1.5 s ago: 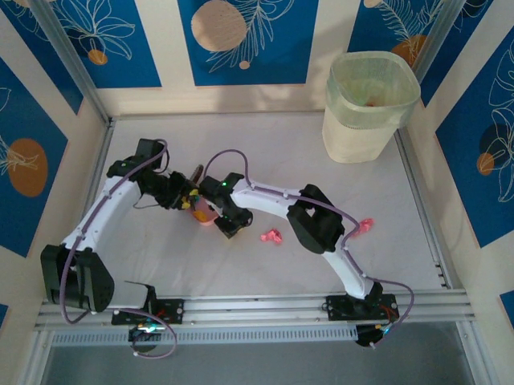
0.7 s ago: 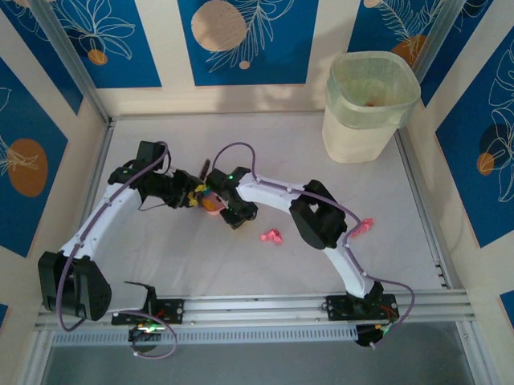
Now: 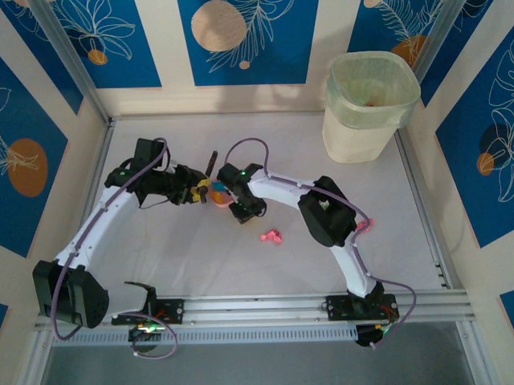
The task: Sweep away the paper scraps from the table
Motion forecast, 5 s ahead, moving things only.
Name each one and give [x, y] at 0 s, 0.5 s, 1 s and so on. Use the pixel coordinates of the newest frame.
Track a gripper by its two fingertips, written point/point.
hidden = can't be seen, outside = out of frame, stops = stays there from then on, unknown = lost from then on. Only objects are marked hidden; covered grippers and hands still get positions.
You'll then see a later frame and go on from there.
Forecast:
dark brown hand brush: [210, 172] [206, 163] [203, 154] [202, 149] [202, 148] [203, 148] [201, 146] [195, 143] [188, 139] [179, 157] [169, 181]
pink dustpan: [223, 192] [246, 152] [269, 112] [310, 83] [349, 68] [369, 61] [361, 63] [331, 70] [300, 76] [272, 117] [244, 166]
orange paper scrap: [217, 197] [241, 157] [264, 118] [306, 89] [345, 76] hidden hidden hidden hidden hidden hidden
blue paper scrap: [219, 186] [245, 149] [271, 111] [316, 87] [356, 78] hidden hidden hidden hidden hidden hidden
robot's left gripper: [206, 191]/[209, 184] [204, 173]/[206, 165] [202, 174]/[204, 167] [202, 174]/[204, 166] [202, 173]/[204, 165] [203, 171]/[205, 164] [206, 172]/[208, 164] [210, 162]/[212, 154] [196, 161]/[200, 154] [164, 198]/[171, 193] [168, 215]/[174, 209]
robot's right gripper: [246, 219]/[251, 216] [253, 205]/[259, 202] [270, 161]/[277, 159] [317, 121]/[324, 121] [340, 111]/[347, 114] [353, 96]/[354, 103] [358, 76]/[357, 84] [359, 73]/[357, 81] [312, 92]/[314, 99] [268, 187]/[275, 186] [264, 205]/[270, 201]

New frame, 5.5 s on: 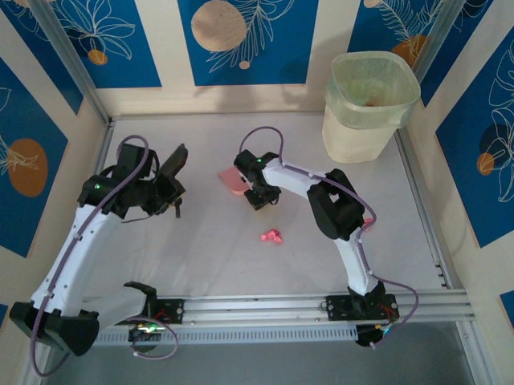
dark brown hand brush: [174, 171] [181, 164] [182, 160] [181, 159] [188, 160] [227, 165] [267, 181] [309, 203] [350, 225] [347, 225] [297, 205]
pink dustpan: [236, 180] [240, 179] [243, 177] [243, 176] [249, 170] [280, 140] [307, 127] [332, 126] [357, 125] [362, 129] [332, 140]
robot's left gripper: [175, 198]/[181, 192] [182, 190]/[188, 184] [183, 185]/[189, 180] [181, 183]/[186, 177] [179, 184]/[185, 178] [198, 185]/[204, 181] [254, 215]/[260, 216] [324, 225]/[329, 230] [335, 241]/[339, 247] [318, 235]/[323, 241] [267, 220]/[273, 224]
robot's right gripper: [260, 205]/[267, 200] [260, 206]/[271, 200] [253, 203]/[264, 196] [255, 197]/[264, 192] [257, 195]/[263, 192] [283, 162]/[290, 161] [329, 142]/[337, 143] [368, 134]/[376, 138] [367, 143]/[374, 148] [363, 151]/[370, 156] [340, 160]/[347, 163]

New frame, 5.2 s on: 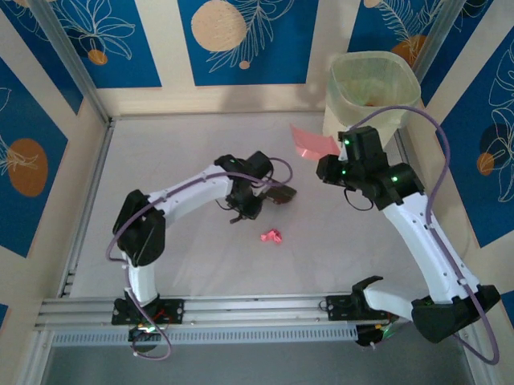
dark brown hand brush: [273, 197] [235, 179] [235, 163] [259, 160] [288, 160] [287, 133] [291, 142] [287, 149] [288, 145] [288, 141] [259, 132]
pink dustpan: [315, 146] [286, 178] [272, 192] [276, 188] [284, 181] [285, 180] [288, 181] [293, 179] [294, 178] [295, 176] [294, 153]
elongated pink paper scrap: hidden hidden hidden hidden [283, 168] [281, 168] [282, 168] [287, 168] [287, 168] [288, 168] [283, 151]
robot's left gripper: [246, 211]/[252, 215] [218, 198]/[225, 198] [230, 182]/[236, 178] [256, 179]/[261, 174] [282, 181]/[287, 175] [290, 146]/[295, 141] [285, 167]/[289, 162] [283, 176]/[287, 171] [284, 180]/[287, 174] [278, 166]/[281, 161] [247, 161]/[252, 157]
robot's right gripper: [323, 166]/[330, 168] [299, 192]/[306, 192] [286, 206]/[292, 204] [283, 199]/[289, 196] [297, 196]/[303, 194] [301, 195]/[307, 194] [304, 198]/[310, 197] [303, 199]/[309, 198] [304, 200]/[310, 198] [305, 198]/[311, 196] [303, 191]/[309, 188]

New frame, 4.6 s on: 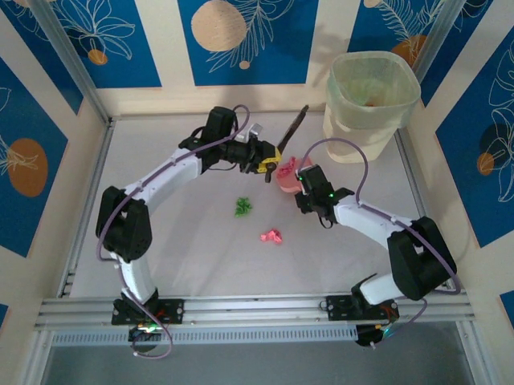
dark brown hand brush: [288, 138] [251, 131] [224, 130] [223, 138] [221, 139] [220, 140] [220, 143] [221, 150] [228, 168] [255, 202] [267, 227]
pink dustpan: [294, 176] [294, 147] [302, 115] [336, 86] [355, 78] [361, 77] [342, 75] [298, 92] [297, 164] [319, 160] [327, 157]
elongated pink paper scrap: [287, 168] [283, 146] [287, 117] [338, 87] hidden hidden hidden hidden hidden hidden hidden
robot's left gripper: [277, 164]/[280, 159] [239, 158]/[244, 154] [222, 167]/[228, 163] [223, 170]/[228, 166] [219, 170]/[225, 166] [220, 172]/[226, 167] [220, 172]/[226, 168] [218, 179]/[224, 176] [217, 203]/[224, 202] [222, 241]/[228, 242] [237, 253]/[243, 255]
robot's right gripper: [304, 197]/[310, 195] [303, 188]/[309, 185] [308, 144]/[316, 143] [341, 113]/[348, 116] [360, 97]/[363, 104] [367, 86]/[366, 94] [362, 78]/[362, 86] [304, 125]/[309, 127] [309, 184]/[316, 186] [326, 180]/[333, 182] [331, 171]/[337, 174]

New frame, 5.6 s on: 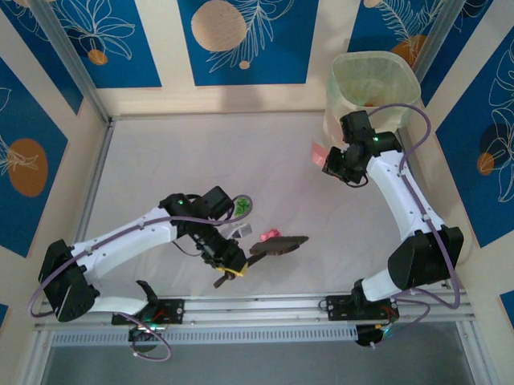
dark brown hand brush: [271, 251] [260, 241] [254, 198] [258, 168] [257, 151] [248, 156] [239, 161] [249, 168] [249, 159] [216, 140] [207, 144]
pink dustpan: [324, 156] [316, 166] [298, 182] [287, 193] [277, 197] [266, 193] [255, 188] [265, 184] [276, 182] [292, 154] [326, 93]
green paper scrap: [243, 207] [243, 207] hidden hidden [224, 184] [224, 184] [224, 184] [228, 189] [230, 192] stops
crumpled pink paper scrap: [271, 236] [262, 223] [245, 180] hidden hidden hidden [240, 168] hidden [284, 171] [301, 146] [335, 94]
robot's left gripper: [238, 273]/[243, 274] [232, 263]/[239, 263] [237, 220]/[243, 219] [246, 193]/[252, 191] [243, 164]/[249, 161] [224, 166]/[229, 162] [233, 182]/[239, 178] [248, 194]/[254, 190] [239, 182]/[246, 179] [205, 171]/[210, 166] [206, 172]/[211, 167]
robot's right gripper: [328, 172]/[335, 175] [320, 181]/[326, 183] [304, 196]/[311, 198] [305, 206]/[311, 207] [285, 213]/[291, 212] [269, 212]/[275, 209] [270, 207]/[275, 205] [274, 204]/[280, 201] [284, 204]/[289, 202] [290, 185]/[296, 183] [318, 116]/[326, 117]

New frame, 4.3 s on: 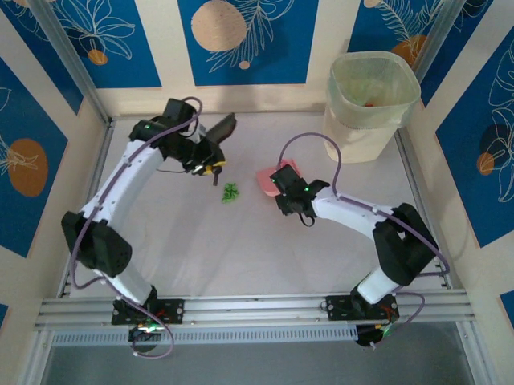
dark brown hand brush: [220, 139] [211, 142] [204, 146] [205, 151] [205, 151] [198, 154] [195, 163] [204, 174] [219, 182] [231, 189] [238, 197]
pink dustpan: [279, 179] [312, 117] [343, 69] [360, 72] [353, 79] [292, 95] [255, 166] [254, 218] [259, 221] [253, 209] [251, 203]
crumpled pink paper scrap: [287, 167] [322, 115] [349, 74] hidden hidden hidden hidden hidden hidden hidden hidden
robot's left gripper: [217, 168]/[223, 163] [205, 173]/[211, 168] [206, 174]/[212, 169] [207, 178]/[212, 173] [208, 179]/[213, 174] [204, 179]/[210, 174] [193, 195]/[199, 190] [204, 199]/[210, 195] [216, 203]/[222, 198] [235, 220]/[240, 215] [238, 227]/[243, 221]
robot's right gripper: [288, 201]/[294, 198] [299, 146]/[307, 145] [347, 95]/[354, 98] [360, 87]/[361, 94] [368, 81]/[366, 89] [325, 85]/[329, 88] [275, 207]/[281, 205] [277, 245]/[282, 241] [275, 246]/[281, 242] [264, 231]/[270, 227] [264, 225]/[269, 221]

